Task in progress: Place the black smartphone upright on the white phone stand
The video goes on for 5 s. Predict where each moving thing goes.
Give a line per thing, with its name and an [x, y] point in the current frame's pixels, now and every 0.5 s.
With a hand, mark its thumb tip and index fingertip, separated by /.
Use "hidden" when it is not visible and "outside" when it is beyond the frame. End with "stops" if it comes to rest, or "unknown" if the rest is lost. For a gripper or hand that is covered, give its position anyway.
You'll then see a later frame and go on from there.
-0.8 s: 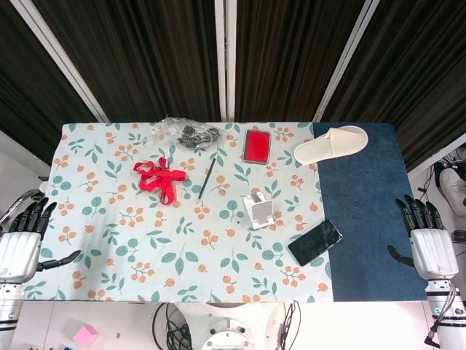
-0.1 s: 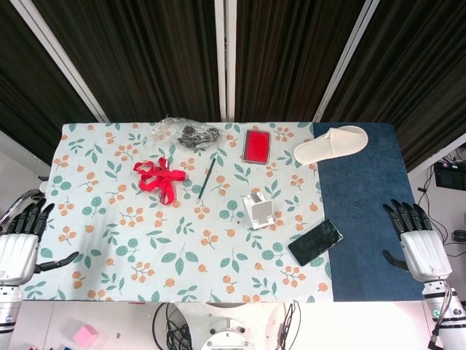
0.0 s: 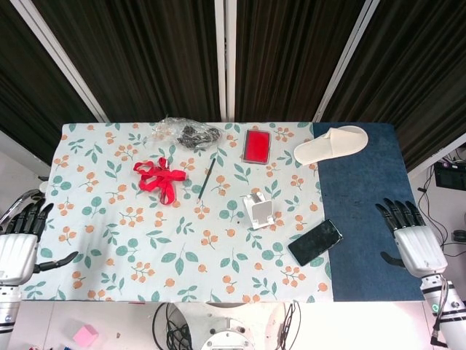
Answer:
black smartphone: [315, 243] [315, 243] [315, 243] [315, 243] [315, 243] [315, 243] [315, 243] [317, 244] [315, 240] [307, 215] [291, 202]
left robot hand: [77, 253]/[53, 204] [81, 252]/[57, 203] [81, 254]/[59, 206] [82, 256]/[61, 207] [84, 256]/[63, 207] stops
right robot hand: [381, 253]/[376, 204] [352, 247]/[329, 205] [335, 249]/[308, 214] [329, 251]/[302, 217] [330, 249]/[306, 220] [329, 247]/[307, 223] [329, 248]/[309, 225] [330, 250]/[312, 227] [329, 247]/[311, 223] [322, 219]/[304, 197] [307, 200]/[282, 182]

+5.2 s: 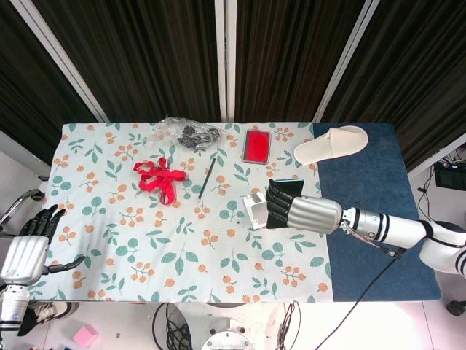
black smartphone: [284, 204] [270, 199] [267, 203] [267, 206] [266, 206] [263, 207] [264, 207] stops
left robot hand: [84, 257]/[65, 210] [82, 257]/[62, 210] [80, 258]/[58, 212] [77, 260]/[55, 214] [75, 260]/[53, 214] [74, 260]/[52, 214] [74, 260]/[52, 214] [73, 260]/[52, 215] [73, 260]/[51, 215] [72, 261]/[50, 215] [76, 259]/[53, 213]
right robot hand: [300, 199]/[269, 182] [285, 192]/[248, 182] [281, 195]/[249, 192] [280, 198]/[249, 194] [279, 198]/[248, 195] [276, 199]/[245, 196] [277, 198]/[247, 196] [277, 199]/[247, 196] [279, 198]/[245, 197] [285, 197]/[248, 193] [313, 208]/[298, 187]

